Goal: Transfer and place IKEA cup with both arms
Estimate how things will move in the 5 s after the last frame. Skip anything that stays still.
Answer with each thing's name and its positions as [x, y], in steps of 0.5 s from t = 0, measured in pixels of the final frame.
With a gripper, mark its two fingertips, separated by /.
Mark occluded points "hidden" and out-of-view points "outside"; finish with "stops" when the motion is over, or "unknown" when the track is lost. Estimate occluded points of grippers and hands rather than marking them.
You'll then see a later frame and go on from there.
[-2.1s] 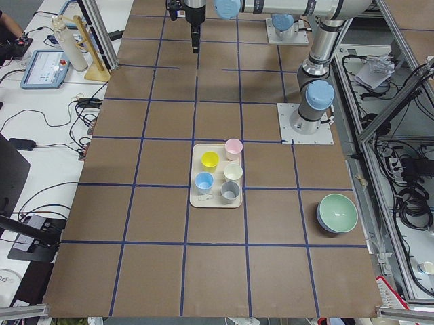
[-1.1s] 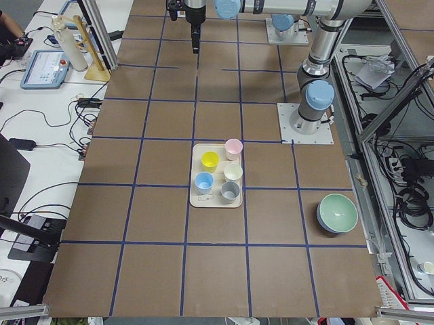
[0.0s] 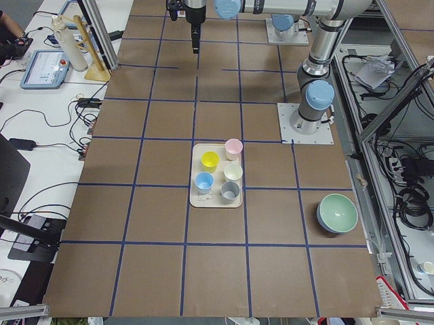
robot's left gripper: [196, 54]/[196, 41] [196, 54]/[196, 41] [195, 54]/[196, 41] [195, 56]/[194, 40] [195, 65]/[193, 45] [198, 70]/[196, 48] [195, 51]/[194, 28] [194, 23]/outside [201, 13]/outside [206, 9]/outside [208, 4]/outside
robot's right gripper: outside outside outside outside outside outside outside/[206, 1] outside/[207, 6] stops

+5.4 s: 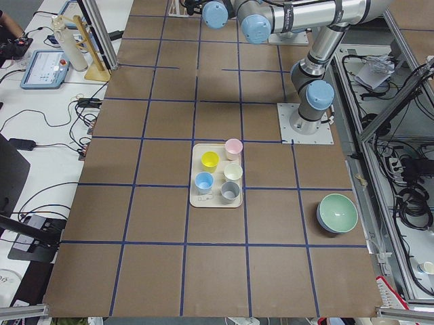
light blue cup: hidden hidden hidden hidden [208, 37] [209, 66] [209, 100] [210, 126] [211, 136] [211, 146] [211, 146]
robot's left gripper: [208, 1]/outside outside outside outside [208, 26]/[208, 25] [205, 66]/[205, 66] [208, 99]/[208, 99] [212, 124]/[212, 123] [214, 137]/[214, 136] [213, 141]/[213, 140] [209, 142]/[210, 132]
robot's right gripper: outside/[208, 5] outside/[208, 5] outside/[208, 6] outside/[205, 5] outside/[199, 2] outside/[205, 5] outside outside outside stops

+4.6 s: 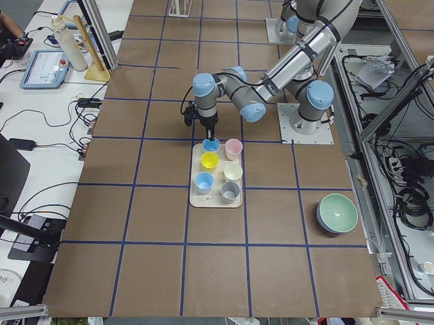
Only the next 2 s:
robot's left gripper: [213, 141]/[213, 140] [208, 141]/[209, 129] [201, 106]/[201, 91] [199, 67]/[199, 53] [204, 56]/[205, 42]

